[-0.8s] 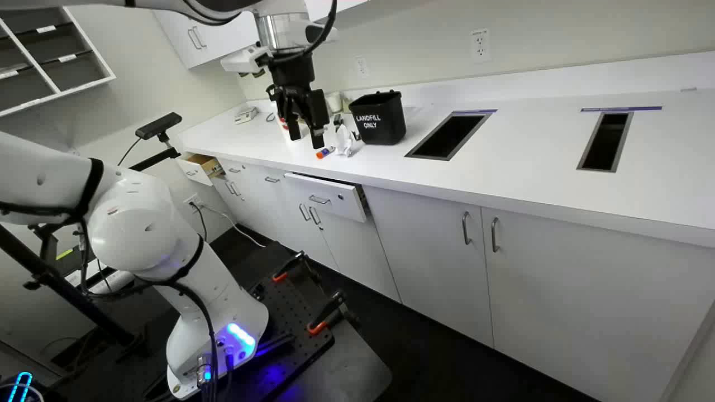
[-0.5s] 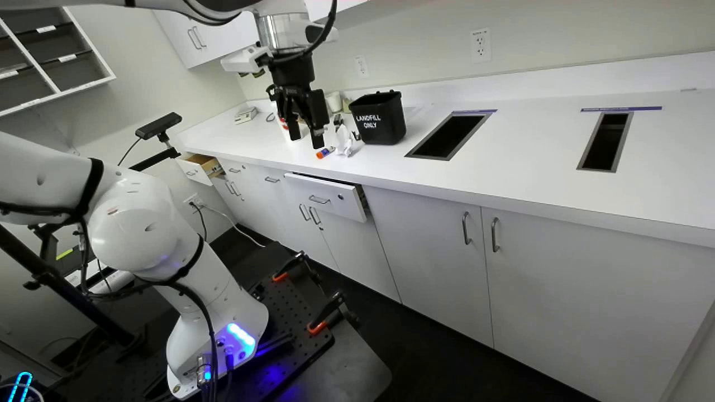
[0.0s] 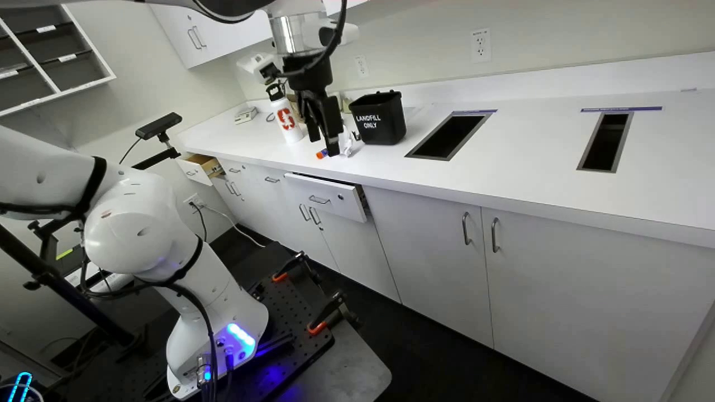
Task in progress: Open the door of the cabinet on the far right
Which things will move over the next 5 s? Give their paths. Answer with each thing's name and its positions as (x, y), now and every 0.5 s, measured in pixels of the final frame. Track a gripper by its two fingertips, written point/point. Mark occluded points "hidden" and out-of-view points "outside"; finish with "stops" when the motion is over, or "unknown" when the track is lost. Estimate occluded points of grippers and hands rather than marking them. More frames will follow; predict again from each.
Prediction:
gripper: (337, 154)/(318, 141) (395, 211)/(385, 178) (401, 218)/(392, 184) (423, 244)/(428, 200) (458, 280)/(479, 240) (464, 278)/(488, 242) (466, 265)/(498, 239) (464, 257)/(501, 245) (468, 238)/(506, 235) (471, 232)/(508, 233) (472, 231)/(508, 232)

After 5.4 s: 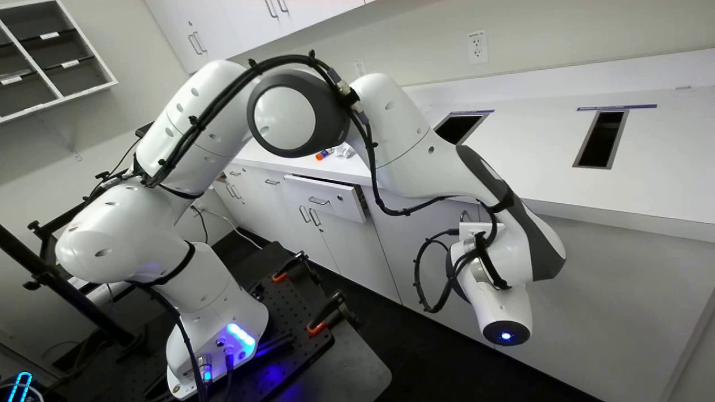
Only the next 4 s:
white cabinet door: (593, 304) (593, 304) (591, 311) (590, 323) (595, 343) (612, 358) (628, 366) stops
gripper: (479, 229)/(505, 229) (488, 228)/(493, 228) (487, 232)/(491, 232) (480, 266)/(485, 266) (497, 322)/(502, 321) (519, 358)/(525, 356) (550, 399)/(560, 395) outside/(580, 388) (510, 353)/(557, 304)

